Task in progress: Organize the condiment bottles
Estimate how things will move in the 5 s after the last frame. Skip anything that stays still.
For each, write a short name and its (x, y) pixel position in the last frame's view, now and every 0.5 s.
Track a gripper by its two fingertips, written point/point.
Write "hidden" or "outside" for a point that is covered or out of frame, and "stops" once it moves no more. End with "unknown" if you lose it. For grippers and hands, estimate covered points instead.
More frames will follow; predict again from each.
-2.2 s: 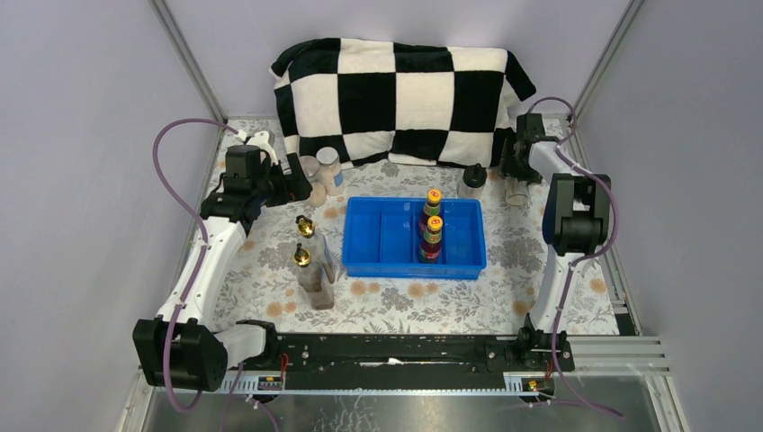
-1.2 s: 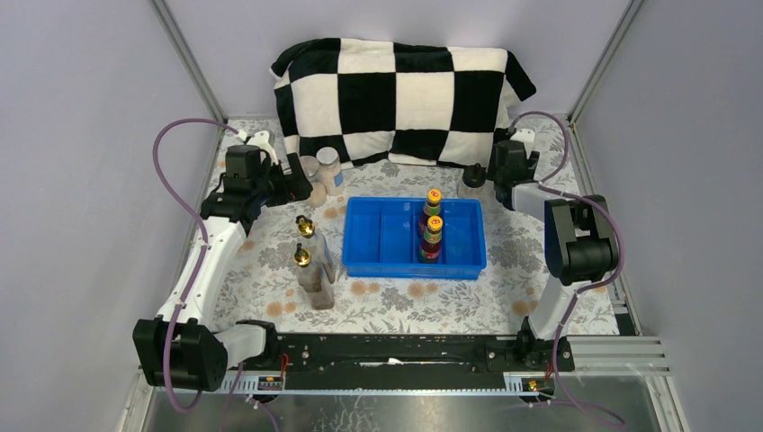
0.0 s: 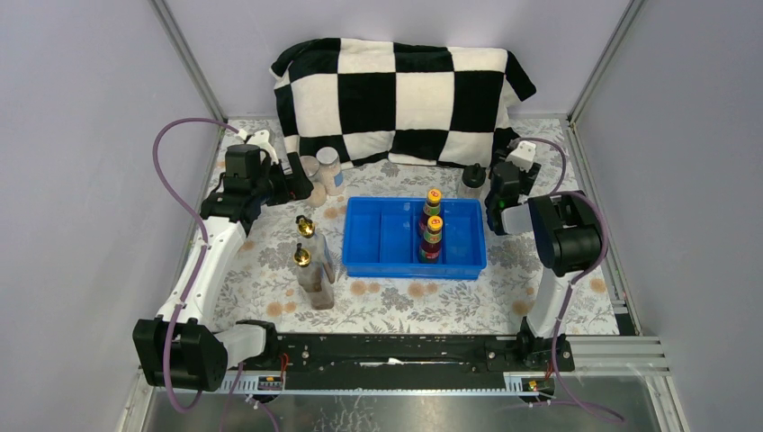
black-lidded shaker jar: hidden hidden hidden hidden (515, 179) (514, 179) (514, 179) (517, 178) (520, 176) (516, 179) (495, 196)
robot's right gripper: (508, 162)/(530, 170) (507, 159)/(532, 169) (507, 159)/(533, 169) (507, 99)/(542, 109) (508, 158)/(543, 164) (505, 178)/(537, 184) (502, 175)/(530, 181) (510, 173)/(533, 180) (512, 177)/(535, 184) (513, 174)/(538, 181) (493, 186)/(521, 189)

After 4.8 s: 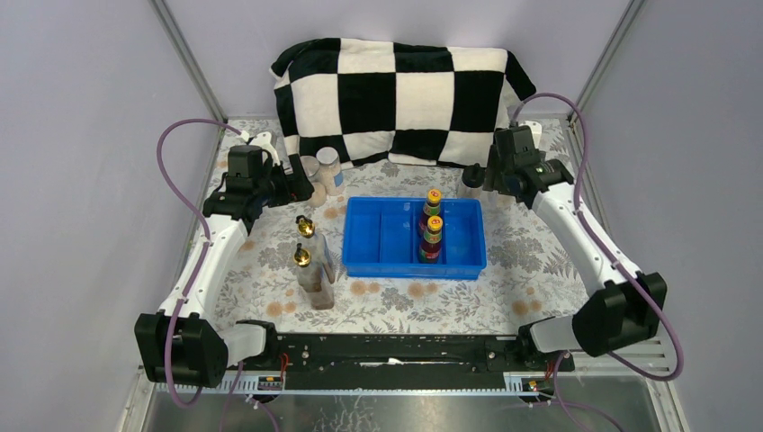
black-lidded shaker jar: (504, 190) (477, 208) (470, 232) (464, 241) stops
robot's right gripper: (495, 183)/(522, 187) (469, 205)/(497, 205) (460, 230)/(488, 229) (456, 239)/(482, 238) (451, 247)/(476, 245) (446, 246)/(477, 244) (452, 211)/(487, 211) (470, 184)/(505, 185) (455, 176)/(488, 177) (461, 177)/(492, 179) (461, 175)/(491, 177)

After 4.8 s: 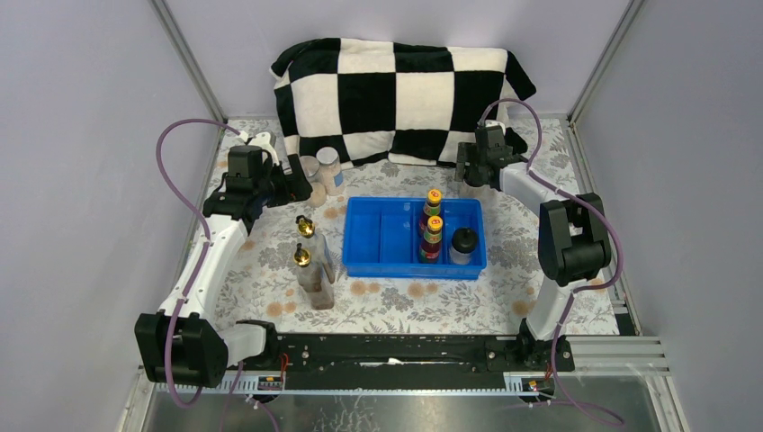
robot's right gripper: (462, 175)/(492, 178) (461, 174)/(491, 176) (461, 174)/(491, 176) (462, 175)/(493, 177) (465, 164)/(497, 168) (467, 162)/(500, 165) (473, 136)/(508, 141) (461, 168)/(492, 171) (460, 174)/(487, 176) (464, 174)/(486, 176) (471, 172)/(494, 173)

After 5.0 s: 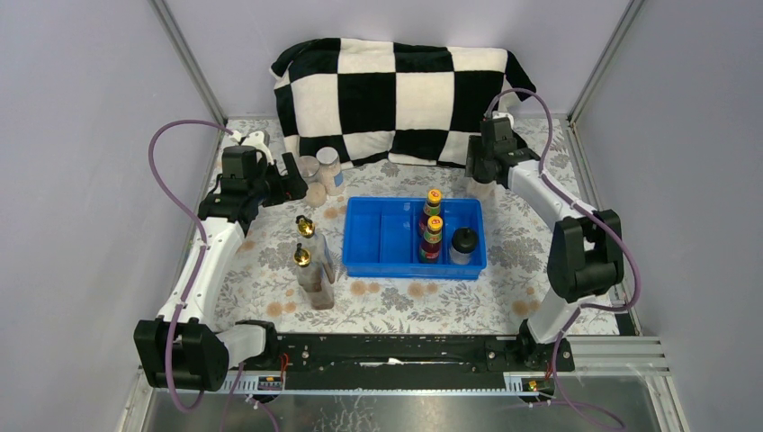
black-lidded shaker jar: (482, 180) (488, 175) (470, 185) (462, 208) (461, 216) stops
robot's right gripper: (472, 170)/(496, 172) (480, 161)/(505, 163) (462, 172)/(488, 171) (452, 196)/(477, 194) (453, 206)/(477, 204) (450, 209)/(474, 207) (446, 210)/(476, 207) (452, 203)/(484, 202) (462, 192)/(496, 192) (464, 199)/(498, 199) (468, 204)/(502, 205)

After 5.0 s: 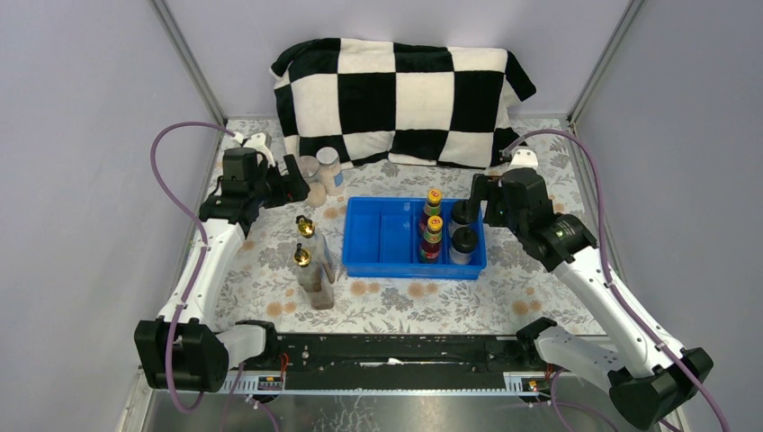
robot's left gripper: (277, 193)/(307, 186) (279, 192)/(310, 186) (281, 191)/(312, 186) (293, 164)/(324, 157) (294, 157)/(327, 151) (290, 208)/(322, 203) (293, 240)/(324, 236) (294, 234)/(326, 231) (300, 225)/(324, 223) stops
robot's right gripper: (468, 204)/(502, 205) (459, 217)/(491, 217) (454, 210)/(485, 210) (449, 211)/(478, 210) (445, 215)/(475, 212) (443, 217)/(471, 215) (442, 221)/(470, 219) (443, 230)/(471, 228) (443, 234)/(470, 232) stops

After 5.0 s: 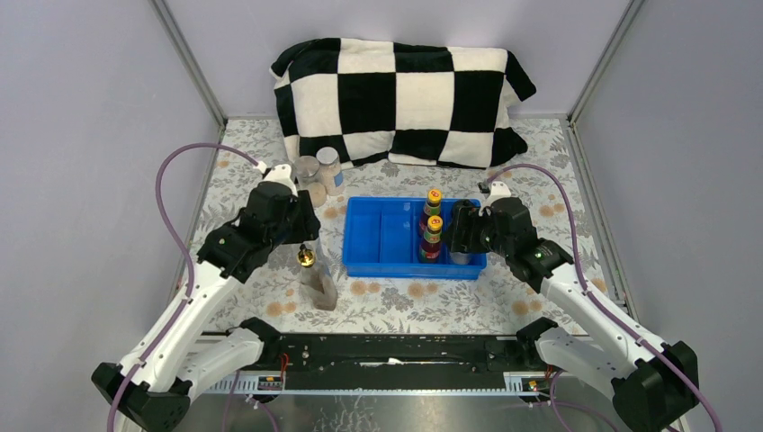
glass bottle with gold spout: (310, 251) (299, 246) (308, 229) (313, 222) (318, 217) (322, 212) stops
robot's left gripper: (301, 224)/(319, 223) (295, 217)/(313, 216) (305, 200)/(324, 199) (317, 170)/(335, 169) (332, 135)/(343, 135) (341, 141)/(351, 140) (320, 136)/(351, 133) (300, 162)/(331, 158) (302, 178)/(333, 173) (305, 199)/(333, 195) (314, 199)/(340, 197)

